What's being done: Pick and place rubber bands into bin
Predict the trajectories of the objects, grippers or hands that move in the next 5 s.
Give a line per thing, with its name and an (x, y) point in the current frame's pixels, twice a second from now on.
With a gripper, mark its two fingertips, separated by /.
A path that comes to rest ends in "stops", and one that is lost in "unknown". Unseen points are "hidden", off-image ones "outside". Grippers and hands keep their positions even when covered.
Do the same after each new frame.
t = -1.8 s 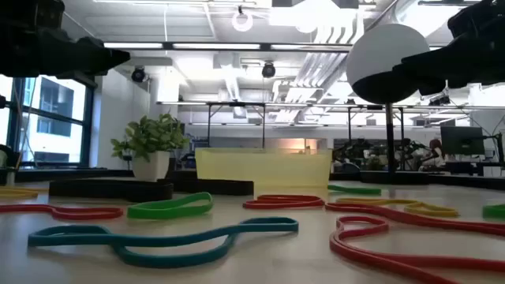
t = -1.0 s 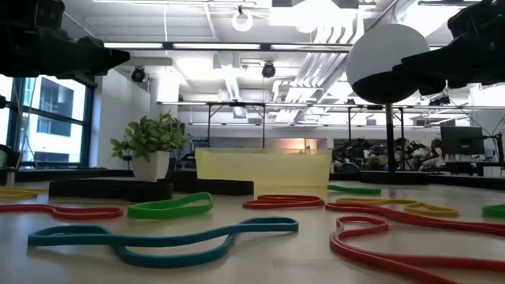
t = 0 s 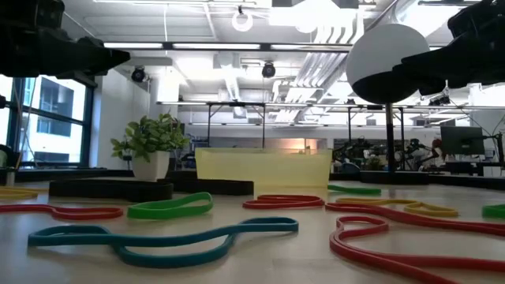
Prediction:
robot's left gripper: (128, 43)/(109, 39) (128, 43)/(109, 39) (128, 43)/(109, 39) (128, 43)/(109, 39) (128, 43)/(109, 39) (128, 43)/(109, 39) (128, 43)/(109, 39) (126, 10)/outside outside (201, 17)/(172, 13) (207, 99)/(178, 100)
robot's right gripper: (402, 64)/(392, 70) (402, 64)/(392, 70) (402, 64)/(392, 70) (402, 64)/(392, 70) (402, 64)/(392, 70) (402, 64)/(392, 70) (400, 64)/(391, 68) (414, 3)/(400, 21) outside outside (375, 51)/(364, 62)

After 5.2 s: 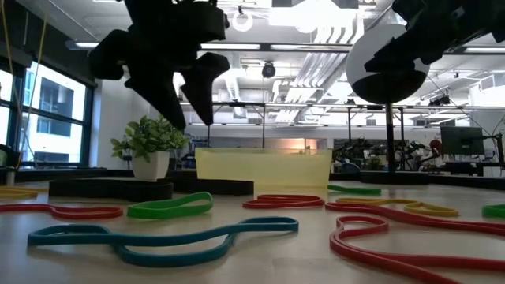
black rubber band: (207, 187) (207, 187) (207, 187) (207, 187) (207, 187) (211, 183) (223, 144) (236, 113) (239, 117) (246, 131) (260, 160)
robot's left gripper: (208, 111)/(183, 113) (218, 137)/(196, 141) (215, 160)/(200, 166) (211, 172)/(201, 177) (204, 175)/(203, 176) (212, 168)/(211, 168) (234, 103)/(234, 103) (247, 75)/(247, 75) (250, 89)/(250, 89) (254, 117)/(254, 117) (257, 118)/(256, 119)
robot's right gripper: (373, 57)/(362, 67) (373, 61)/(363, 71) (373, 61)/(363, 71) (372, 62)/(362, 72) (373, 63)/(363, 73) (371, 70)/(362, 79) (370, 73)/(362, 81) stops

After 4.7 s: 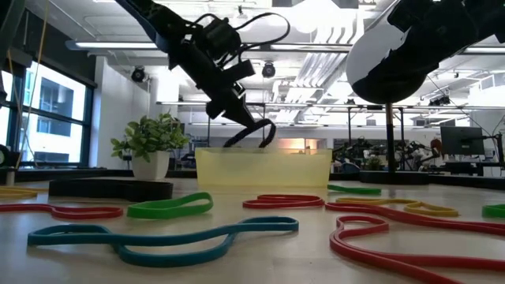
black rubber band: (249, 138) (266, 174) (270, 181) stops
robot's left gripper: (256, 119)/(256, 119) (257, 115)/(256, 118) (262, 63)/(254, 62) (197, 0)/(178, 0) (121, 1)/(99, 5) (114, 5)/(93, 8) (115, 6)/(97, 9) stops
robot's right gripper: (368, 75)/(361, 82) (368, 75)/(361, 83) (374, 115)/(366, 121) (376, 152)/(366, 154) (365, 173)/(357, 173) (362, 179)/(357, 179) (361, 183)/(358, 184) (361, 186)/(359, 186) (357, 197)/(355, 196) (358, 198)/(358, 198) (353, 194)/(353, 194)

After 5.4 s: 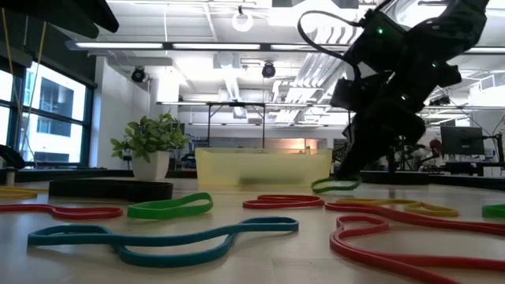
green rubber band: (336, 185) (312, 157) (302, 142) (295, 131) (294, 152) (290, 180) stops
black rubber band: (111, 190) (111, 190) (111, 190) (111, 190) (111, 190) (111, 190) (111, 190) (111, 190) (111, 190) (117, 188) (130, 182)
robot's left gripper: (115, 8)/(97, 11) (115, 7)/(97, 11) (115, 7)/(98, 10) (118, 5)/(102, 9) (119, 4)/(103, 7) (118, 5)/(102, 9) (111, 67)/(100, 71) (125, 142)/(116, 144) (129, 155)/(112, 158) (130, 173)/(112, 176) (128, 173)/(126, 174)
robot's right gripper: (335, 177)/(335, 177) (316, 150)/(316, 150) (292, 116)/(292, 116) (298, 127)/(298, 127) (296, 127)/(298, 127) (295, 127)/(299, 128) (287, 108)/(283, 111) (305, 78)/(294, 83) (328, 45)/(311, 55) (345, 35)/(328, 45) (347, 43)/(333, 51)

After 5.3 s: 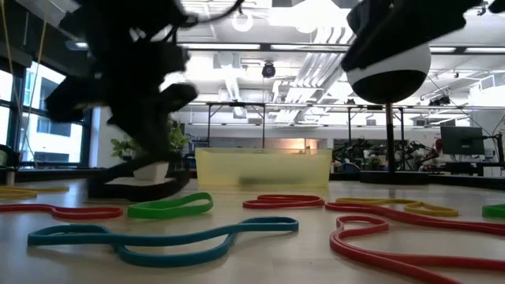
black rubber band: (138, 178) (239, 97) (240, 114) (248, 140) (259, 167) (262, 177) stops
robot's left gripper: (165, 144)/(165, 144) (244, 66)/(244, 66) (239, 84)/(239, 84) (251, 111)/(251, 111) (256, 134)/(256, 135) (248, 118)/(244, 120) (197, 64)/(188, 63) (130, 44)/(114, 44) (51, 101)/(34, 103) (32, 120)/(18, 121) (18, 151)/(4, 154)
robot's right gripper: (353, 66)/(341, 69) (366, 87)/(356, 87) (363, 86)/(354, 85) (358, 87)/(351, 86) (356, 87)/(350, 85) (353, 88)/(347, 85) (335, 95)/(332, 91) (331, 95)/(328, 92) (321, 94)/(317, 90) (312, 101)/(309, 98) (308, 99)/(304, 96)

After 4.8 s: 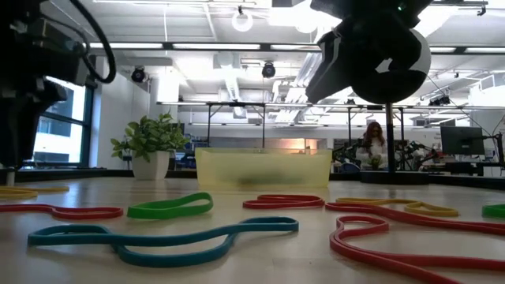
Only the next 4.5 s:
yellow rubber band: (26, 192) (26, 191) (25, 191) (26, 189) (38, 183) (87, 148) (140, 122) (182, 114) (223, 106) (251, 132)
robot's left gripper: (21, 143)/(6, 145) (14, 161)/(0, 164) (10, 174)/outside (2, 176)/(1, 177) (30, 165)/(30, 165) (92, 109)/(92, 109) (150, 70)/(150, 70) (208, 60)/(208, 60) (225, 61)/(225, 61) (249, 111)/(249, 111)
robot's right gripper: (309, 99)/(305, 97) (305, 96)/(301, 94) (304, 95)/(301, 93) (304, 95)/(301, 93) (304, 95)/(301, 93) (301, 92)/(298, 90) (298, 89)/(296, 87) (298, 89)/(296, 87) (294, 89)/(293, 88) (294, 90)/(293, 90)

